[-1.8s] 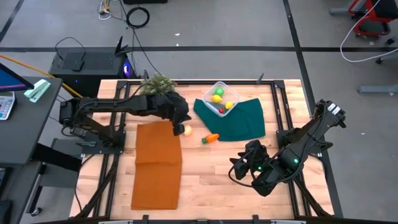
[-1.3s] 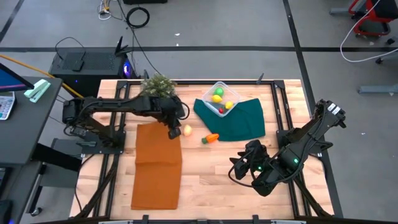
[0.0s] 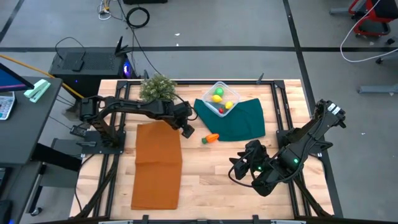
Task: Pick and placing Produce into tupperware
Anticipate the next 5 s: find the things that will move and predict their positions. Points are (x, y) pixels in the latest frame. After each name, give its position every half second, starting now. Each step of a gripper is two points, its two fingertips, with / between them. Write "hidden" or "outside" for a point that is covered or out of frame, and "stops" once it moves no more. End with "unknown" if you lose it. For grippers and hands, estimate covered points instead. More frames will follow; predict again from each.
toy peach: (187, 130) (187, 130) (187, 130) (187, 130) (187, 129) hidden hidden (217, 89) (219, 91) (221, 92) (222, 95)
robot's left gripper: (183, 126)/(191, 132) (184, 125)/(192, 131) (184, 126)/(193, 133) (186, 127)/(194, 133) (187, 127)/(193, 133) (192, 127)/(198, 133) (208, 106)/(214, 111) (213, 86)/(219, 90) (216, 93)/(221, 98) (218, 88)/(223, 94) (220, 92)/(226, 98)

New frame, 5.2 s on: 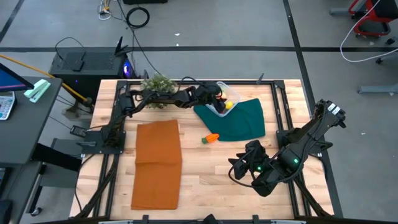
toy peach: (222, 96) (218, 101) (218, 103) (217, 105) (218, 106) (218, 106) (218, 106) (218, 106) hidden hidden hidden
robot's left gripper: (221, 92)/(226, 98) (219, 97)/(224, 103) (215, 99)/(220, 105) (215, 98)/(221, 105) (218, 96)/(225, 103) (212, 107)/(217, 115) (212, 129)/(216, 138) (196, 111)/(200, 121) (165, 88)/(169, 97) (159, 94)/(163, 103) (157, 86)/(161, 93)
robot's right gripper: (229, 160)/(236, 155) (229, 160)/(236, 155) (229, 160)/(236, 155) (229, 160)/(236, 155) (229, 160)/(236, 155) (229, 160)/(236, 155) (230, 160)/(236, 155) (222, 151)/(228, 145) (212, 137)/(216, 130) (208, 138)/(210, 131) (208, 138)/(209, 131)

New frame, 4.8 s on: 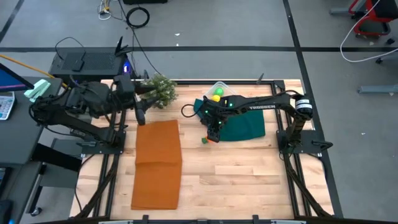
orange toy carrot: (210, 138) (210, 138) (210, 138) (210, 139) (209, 139) (208, 137) (201, 129) (203, 102) (215, 97) (225, 92) (226, 94)
robot's left gripper: (158, 87)/(161, 96) (158, 83)/(162, 90) (155, 79)/(159, 86) (148, 76)/(152, 82) (144, 75)/(148, 81) (144, 76)/(148, 82) (145, 77)/(148, 82) (144, 74)/(147, 79) stops
robot's right gripper: (208, 138)/(209, 131) (210, 139)/(209, 131) (213, 140)/(211, 132) (214, 146)/(211, 137) (213, 143)/(212, 139) (212, 142)/(211, 138) (203, 133)/(203, 129) (206, 111)/(207, 107) (221, 89)/(225, 87) (225, 96)/(228, 94) (225, 101)/(228, 98)

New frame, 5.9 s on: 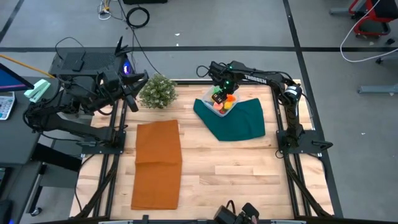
robot's left gripper: (144, 74)/(147, 79) (144, 74)/(147, 79) (146, 79)/(148, 84) (124, 79)/(125, 81) (124, 89)/(124, 90) (123, 97)/(123, 97) (120, 106)/(120, 107) (126, 117)/(126, 117) (142, 126)/(142, 126) (150, 126)/(149, 126) (154, 128)/(154, 128)
robot's right gripper: (223, 100)/(228, 95) (219, 92)/(225, 87) (216, 105)/(216, 105) (209, 133)/(209, 133) (219, 131)/(219, 131) (232, 136)/(232, 136) (236, 142)/(236, 142) stops

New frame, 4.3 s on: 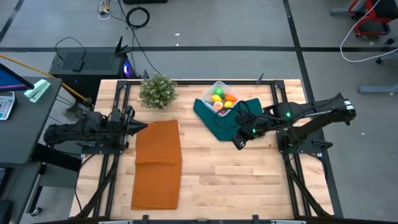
robot's left gripper: (147, 125)/(147, 125) (153, 128)/(153, 129) stops
robot's right gripper: (234, 138)/(234, 138) (234, 139)/(234, 139) (234, 140)/(234, 140) (234, 133)/(234, 133) (250, 120)/(250, 120) (264, 117)/(264, 117) (279, 117)/(279, 117) (283, 115)/(283, 115) (267, 123)/(267, 123) (255, 129)/(255, 129) (250, 133)/(250, 133)

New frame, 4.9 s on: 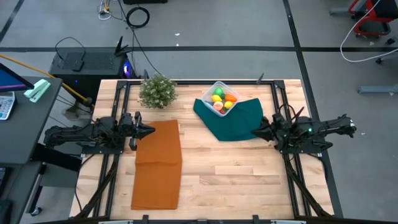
robot's right gripper: (251, 132)/(251, 132) (249, 135)/(249, 135) (247, 133)/(247, 133) (245, 135)/(245, 135) (247, 132)/(247, 132) (248, 130)/(248, 130) (249, 124)/(249, 124) (248, 127)/(248, 127) stops

